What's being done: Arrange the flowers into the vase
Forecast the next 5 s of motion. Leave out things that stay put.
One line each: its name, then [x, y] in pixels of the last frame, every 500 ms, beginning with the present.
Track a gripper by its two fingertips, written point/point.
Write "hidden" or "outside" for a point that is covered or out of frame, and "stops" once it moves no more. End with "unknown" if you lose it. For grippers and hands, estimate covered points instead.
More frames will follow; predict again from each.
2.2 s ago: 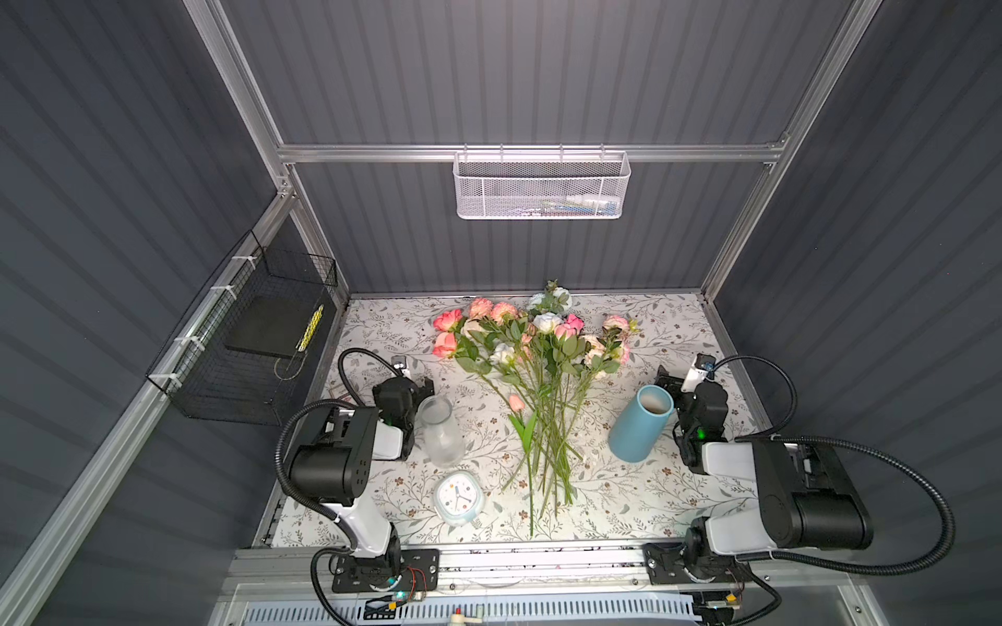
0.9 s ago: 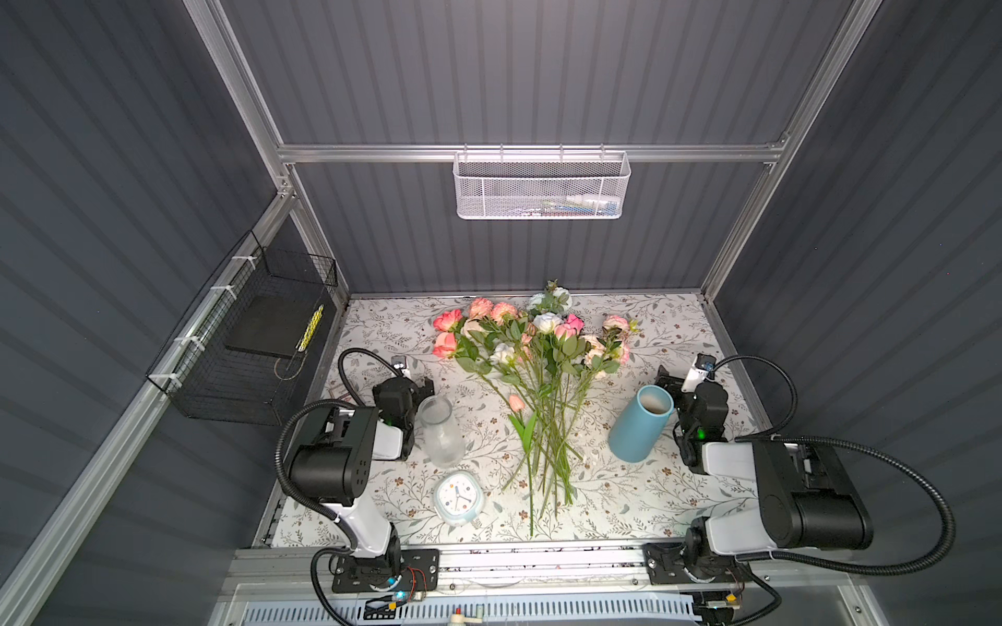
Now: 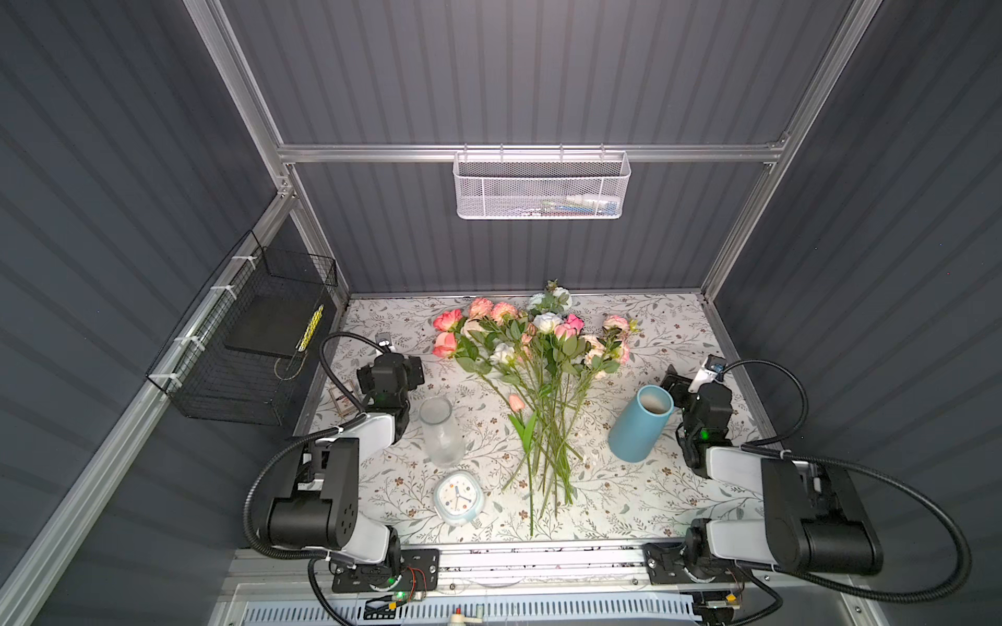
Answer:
clear glass vase: [440, 430] [440, 430] [440, 430] [440, 430] [440, 430] [441, 430] [444, 432] [449, 434] [468, 426] [481, 423] [488, 421]
robot's left gripper: [370, 366]/[408, 358] [337, 339]/[369, 308] [356, 337]/[389, 307] [373, 379]/[410, 355] [379, 422]/[416, 397] [380, 421]/[416, 396] [384, 442]/[414, 417] [398, 456]/[421, 434] [424, 453]/[448, 435] [439, 454]/[467, 439] [426, 422]/[457, 403]
robot's right gripper: [670, 367]/[710, 378] [744, 320]/[779, 354] [698, 327]/[725, 351] [566, 365]/[595, 361] [508, 424]/[541, 411] [510, 432]/[546, 422] [530, 430]/[568, 428] [532, 423]/[571, 422] [518, 414]/[551, 409] [533, 405]/[567, 403] [509, 398]/[536, 393]

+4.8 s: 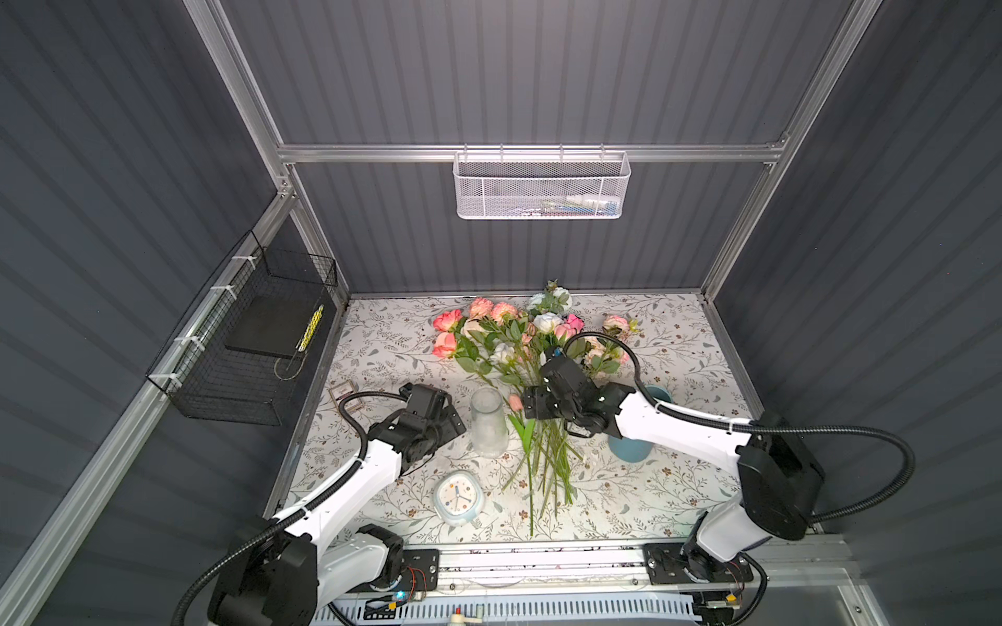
clear glass vase: [488, 421] [488, 421] [479, 440] stops
pale pink single rose: [556, 383] [556, 383] [556, 383] [556, 383] [556, 383] [558, 369] [556, 329] [527, 264] [480, 265] [468, 312] [471, 329]
robot's left gripper: [426, 438]/[457, 420] [428, 418]/[458, 400] [433, 429]/[461, 412] [407, 398]/[443, 375] [394, 404]/[432, 381] [393, 408]/[430, 385] [391, 411]/[429, 388] [382, 409]/[420, 385] [379, 415]/[417, 390] [380, 418]/[418, 393] [390, 420]/[427, 396]
robot's right gripper: [522, 399]/[553, 396] [501, 409]/[526, 403] [497, 432]/[522, 425] [530, 381]/[552, 382] [539, 395]/[555, 396] [548, 398]/[550, 398] [554, 354]/[556, 354] [502, 289]/[504, 288] [449, 295]/[450, 294] [452, 360]/[456, 357] [471, 383]/[493, 364]

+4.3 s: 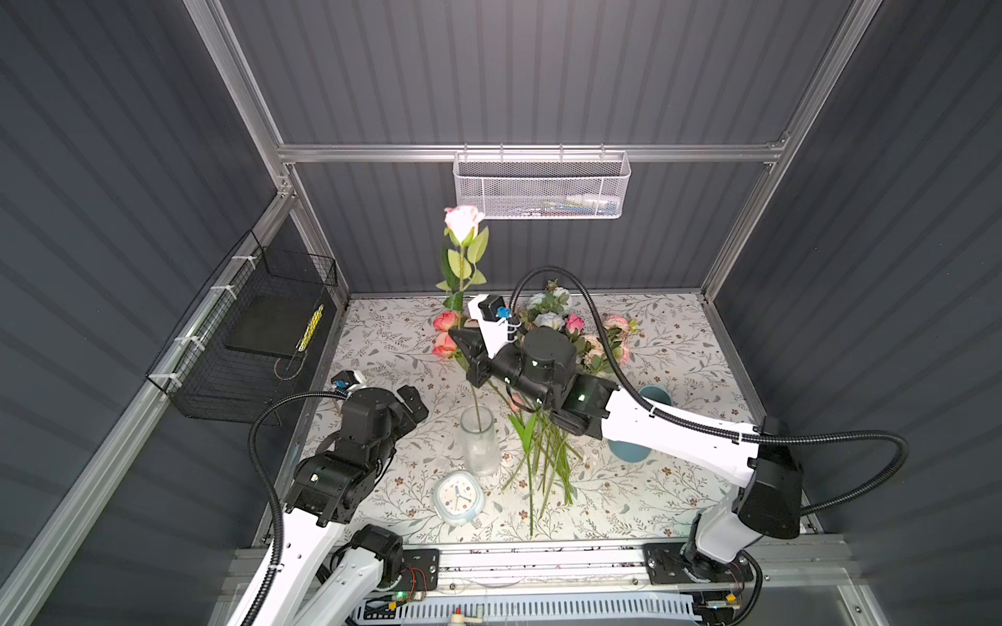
pale pink single rose: [467, 305] [470, 322] [473, 339] [476, 352] stops
pink peony stem with yellow bud: [593, 379] [593, 379] [593, 379] [593, 379] [593, 379] [593, 379] [590, 377] [568, 364] [568, 314] [542, 266] [446, 258]
robot's left gripper: [378, 416]/[416, 391] [387, 420]/[424, 396] [392, 420]/[429, 397] [393, 425]/[430, 401] [394, 426]/[430, 403] [394, 428]/[430, 405] [394, 428]/[430, 404] [394, 428]/[431, 405] [394, 423]/[431, 400] [395, 371]/[429, 363] [436, 341]/[454, 351]
robot's right gripper: [449, 331]/[451, 330] [457, 375]/[475, 360] [511, 392]/[535, 377] [544, 405]/[557, 406] [548, 411]/[561, 415] [548, 410]/[559, 413] [551, 415]/[560, 417] [553, 406]/[555, 406] [559, 378]/[561, 379] [548, 364]/[549, 363] [474, 396]/[475, 394]

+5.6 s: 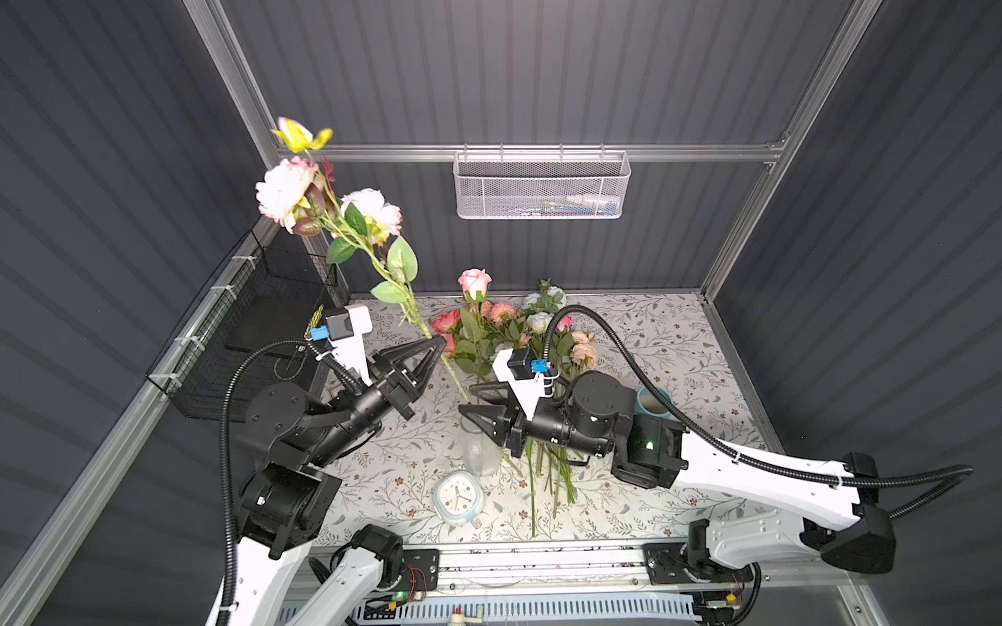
pink peony stem with yellow bud: [354, 243] [319, 210] [347, 221] [386, 263] [403, 296] [425, 310] stops
robot's left gripper: [443, 337]/[445, 338] [413, 306]/[415, 306] [418, 305]/[420, 305] [448, 351]/[449, 351] [446, 378]/[465, 378] [415, 370]/[449, 368] [390, 383]/[426, 379] [392, 397]/[427, 392] [389, 402]/[425, 396] stops
robot's right gripper: [461, 409]/[471, 390] [539, 392]/[555, 369] [550, 397]/[566, 376] [548, 400]/[565, 380] [547, 399]/[565, 381] [542, 399]/[564, 381] [536, 405]/[551, 402] [520, 437]/[537, 432] [520, 461]/[535, 455] [522, 454]/[530, 450] [529, 441]/[531, 440]

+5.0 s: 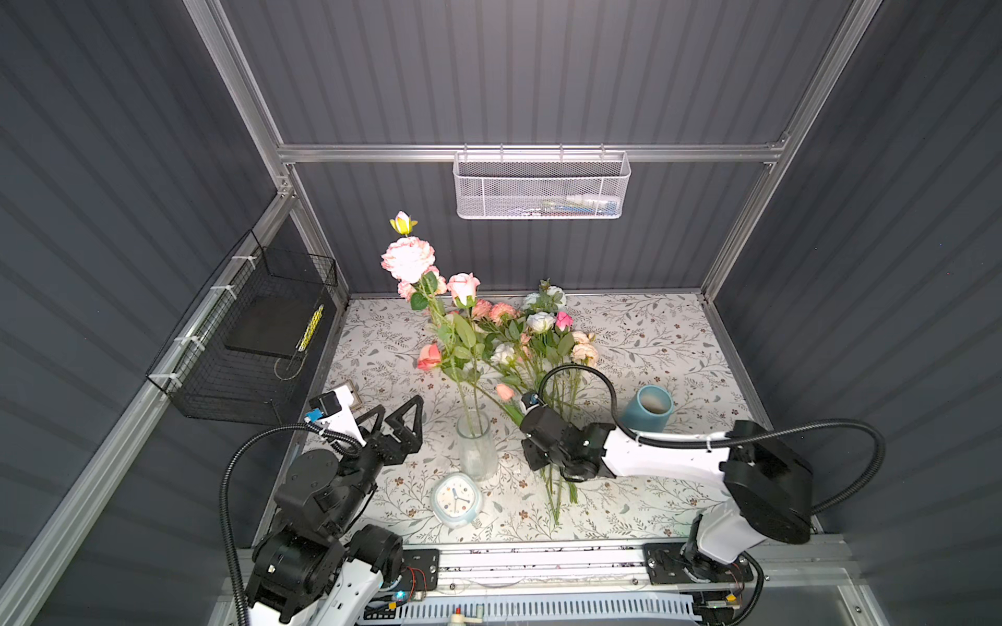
teal ceramic vase: [639, 424] [639, 424] [639, 424] [639, 424] [639, 424] [639, 424] [642, 424] [642, 424] [653, 424] [662, 425] [667, 426]
pale pink tulip: [529, 437] [543, 380] [511, 337] [493, 354] [479, 385] [468, 410] stops
robot's right gripper: [529, 441]/[531, 440] [538, 391]/[540, 390] [502, 343]/[504, 342] [478, 355]/[480, 353] [476, 398]/[495, 381] [518, 406]/[540, 396] [542, 415]/[558, 413] [566, 422]/[581, 423] [585, 416]/[600, 418] [610, 414]/[625, 418] [573, 402]/[589, 407]

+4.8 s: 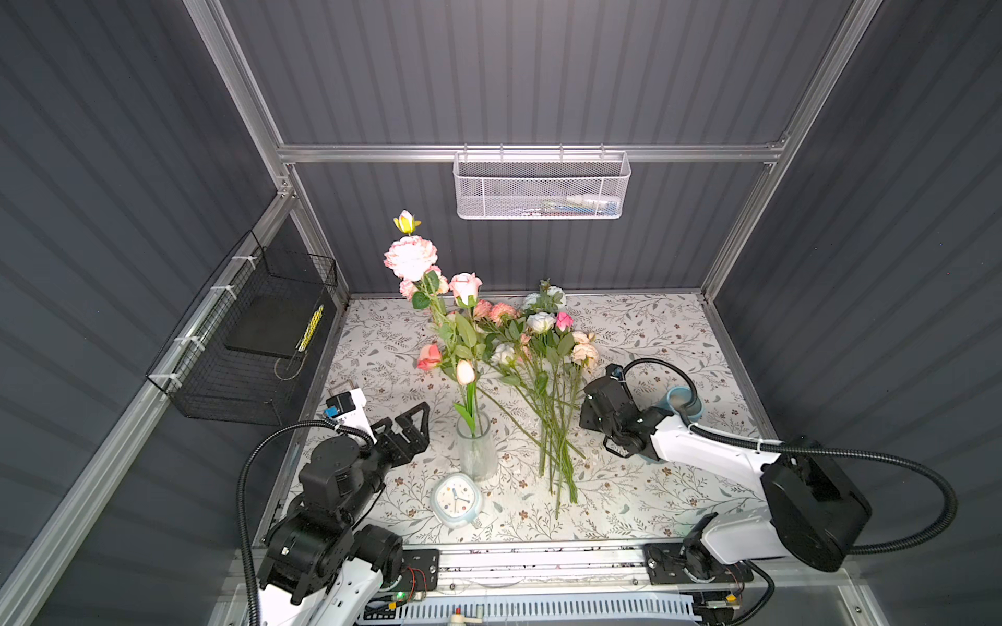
cream peony stem with bud: [573, 393] [573, 393] [579, 380] [547, 299] [484, 250] [469, 253] [457, 274] [462, 327] [468, 336] stops
robot's right gripper: [583, 407]/[601, 410] [568, 397]/[580, 402] [576, 387]/[578, 388] [564, 352]/[566, 352] [492, 325]/[494, 323] [479, 296]/[481, 293] [463, 340]/[465, 338] [458, 386]/[470, 372] [485, 407]/[503, 383] [536, 390]/[550, 387] [562, 396]/[573, 398]

